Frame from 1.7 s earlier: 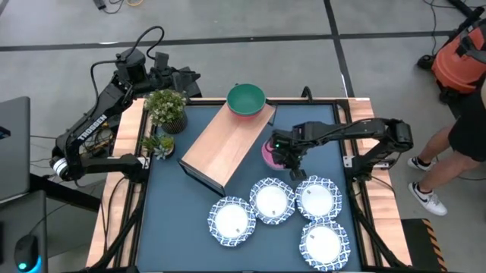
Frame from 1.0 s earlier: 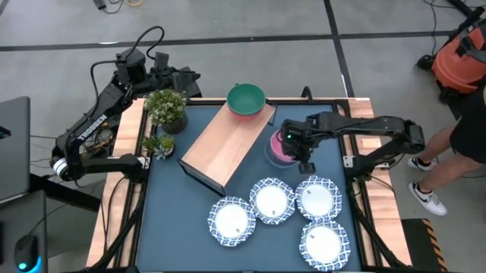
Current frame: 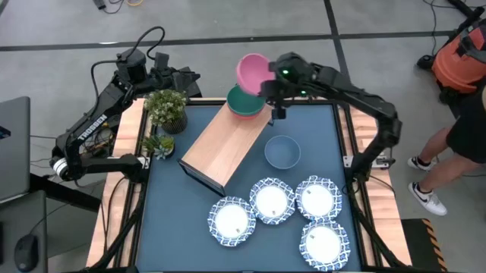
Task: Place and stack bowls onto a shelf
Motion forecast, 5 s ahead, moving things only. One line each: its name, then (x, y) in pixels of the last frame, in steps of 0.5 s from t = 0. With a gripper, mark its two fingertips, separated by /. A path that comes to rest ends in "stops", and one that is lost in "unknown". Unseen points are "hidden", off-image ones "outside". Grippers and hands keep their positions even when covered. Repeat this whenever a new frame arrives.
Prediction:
pink bowl: (255, 74) (250, 86) (246, 97) stops
robot's right gripper: (258, 96)/(258, 95) (253, 108)/(253, 108) (253, 110)/(252, 108) (253, 105)/(252, 102) (245, 103)/(245, 103) (247, 104)/(247, 104) (249, 104)/(249, 103) (284, 119)/(284, 118) (290, 157)/(290, 156) (286, 175)/(283, 168) (285, 175)/(283, 167)

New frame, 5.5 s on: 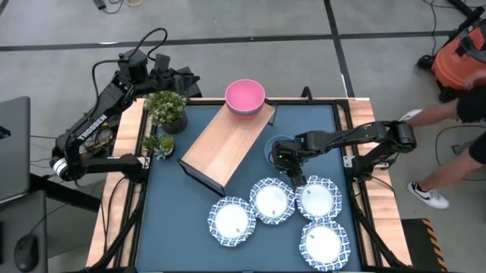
blue bowl: (283, 152) (283, 152) (283, 152) (283, 152) (288, 149) (298, 140) (288, 102) (257, 63) (249, 74) (246, 80) (248, 80)
robot's right gripper: (285, 175)/(283, 167) (287, 175)/(286, 168) (286, 175)/(285, 167) (285, 171)/(285, 169) (287, 166)/(287, 166) (293, 158)/(293, 157) (285, 122)/(286, 121) (254, 86)/(254, 86) (236, 98)/(236, 98) (249, 99)/(249, 98) (251, 100)/(251, 100)

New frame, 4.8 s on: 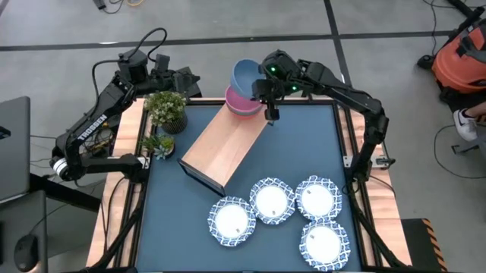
blue bowl: (248, 79) (248, 81) (249, 80) (249, 78) (249, 77) (249, 77) (249, 77) (248, 82) (248, 87) (245, 94) (245, 96)

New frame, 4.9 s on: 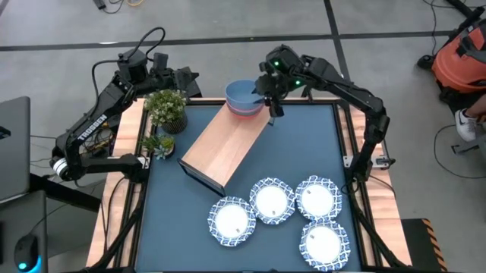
robot's left gripper: (193, 73)/(198, 73) (192, 72)/(198, 73) (192, 72)/(198, 73) (192, 72)/(198, 73) (192, 72)/(198, 74) (198, 75)/(202, 78) (197, 52)/(196, 62) (203, 66)/(208, 73) (197, 50)/(197, 60) (204, 56)/(208, 64) (201, 75)/(206, 80)
robot's right gripper: (254, 103)/(252, 93) (246, 87)/(247, 81) (242, 94)/(242, 93) (242, 95)/(242, 94) (240, 102)/(241, 101) (250, 86)/(251, 84) (280, 77)/(281, 76) (274, 81)/(275, 80) (286, 83)/(287, 82) (306, 58)/(306, 58) (321, 47)/(322, 46)

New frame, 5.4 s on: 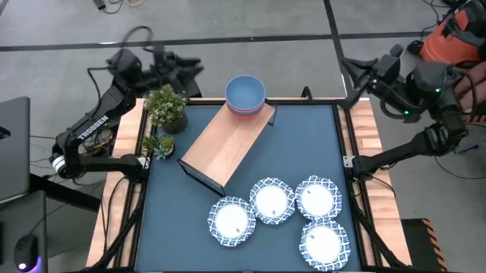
blue and white patterned plate: (319, 199) (319, 199) (319, 199) (319, 199) (319, 199) (319, 199) (319, 199) (319, 199) (319, 199) (318, 196) (316, 183)
robot's left gripper: (201, 60)/(203, 66) (192, 48)/(197, 52) (206, 49)/(208, 52) (203, 52)/(196, 61) (197, 63)/(202, 72) (196, 103)/(196, 114) (169, 103)/(170, 113) (178, 102)/(181, 111) (190, 106)/(193, 116) (192, 107)/(195, 116) (190, 103)/(194, 112)
robot's right gripper: (341, 60)/(342, 59) (343, 52)/(344, 51) (330, 77)/(331, 74) (314, 106)/(315, 102) (292, 115)/(293, 110) (327, 113)/(328, 110) (331, 147)/(332, 145) (320, 170)/(322, 168) (323, 186)/(328, 177) (325, 182)/(327, 178) (328, 170)/(328, 169)

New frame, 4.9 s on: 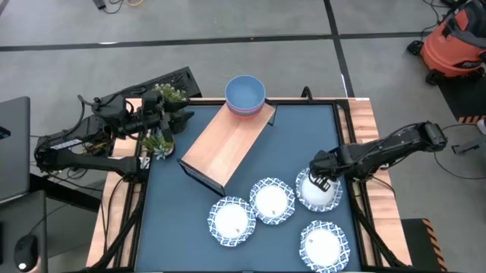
blue and white patterned plate: (319, 189) (306, 159) (292, 140) (259, 151) (234, 154) (216, 149) (216, 145) (219, 139) (223, 139) stops
robot's left gripper: (190, 103)/(194, 113) (189, 101)/(193, 110) (188, 100)/(192, 108) (183, 98)/(188, 104) (163, 90)/(168, 97) (154, 91)/(160, 97) (155, 92)/(161, 99) (157, 97)/(163, 105) (157, 98)/(163, 107) (159, 102)/(164, 111) (160, 103)/(165, 111)
robot's right gripper: (329, 174)/(329, 174) (320, 147)/(320, 147) (305, 129)/(305, 129) (271, 143)/(271, 143) (245, 143)/(245, 143) (236, 140)/(236, 140) (230, 136)/(232, 135) (234, 130)/(238, 128) (236, 135)/(243, 130) (280, 154)/(288, 149) (289, 175)/(296, 170)

